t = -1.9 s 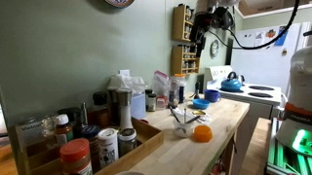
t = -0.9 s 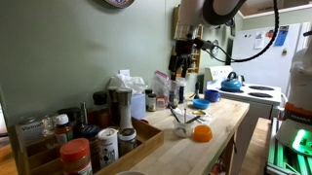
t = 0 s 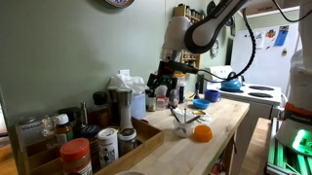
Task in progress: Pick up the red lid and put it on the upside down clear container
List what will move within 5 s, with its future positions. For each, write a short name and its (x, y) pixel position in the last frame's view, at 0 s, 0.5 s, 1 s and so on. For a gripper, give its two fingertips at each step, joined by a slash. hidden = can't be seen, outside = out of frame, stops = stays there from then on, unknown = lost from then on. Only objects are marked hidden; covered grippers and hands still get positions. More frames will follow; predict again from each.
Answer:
gripper: (167, 97)/(153, 97) (159, 110)/(145, 112) (156, 113)/(141, 114) (156, 113)/(141, 114) (156, 113)/(141, 114) (156, 113)/(141, 114) (156, 113)/(141, 114) (156, 113)/(141, 114) (156, 113)/(141, 114) (156, 112)/(142, 114) (154, 110)/(142, 113)

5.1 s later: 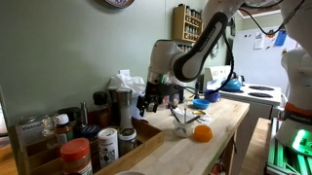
gripper: (154, 111)/(142, 115) (152, 120)/(144, 124) (145, 120)/(143, 121) (147, 120)/(147, 120) (152, 117)/(149, 119) (155, 113)/(146, 118) (156, 113)/(146, 118) (154, 120)/(150, 122) (152, 120)/(150, 121) (156, 109)/(156, 109) (157, 108)/(153, 110)

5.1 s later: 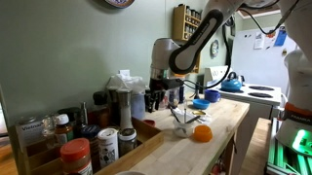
red lid: (149, 123) (149, 123) (149, 123) (149, 123) (148, 123) (149, 120) (155, 110) (159, 97) (161, 86) (163, 78) (165, 74)
gripper: (156, 109)/(150, 112) (157, 108)/(148, 113) (154, 117)/(148, 123) (150, 119)/(146, 123) (147, 120)/(146, 121) (150, 119)/(149, 120) (158, 107)/(156, 108) (163, 94)/(161, 94) (164, 86)/(162, 86) (169, 76)/(167, 76) (170, 74)/(168, 74)

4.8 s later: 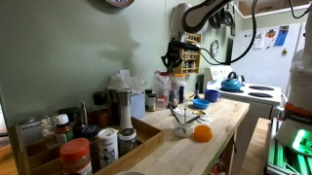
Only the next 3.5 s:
red lid: (165, 74) (168, 74) (174, 75) (175, 75) (175, 77) stops
gripper: (170, 74)/(168, 74) (174, 74)/(171, 74) (180, 75)/(178, 75) (180, 76)/(178, 75) (180, 77)/(178, 77) (180, 78)/(177, 78) (179, 78)/(177, 78) (182, 78)/(174, 77)

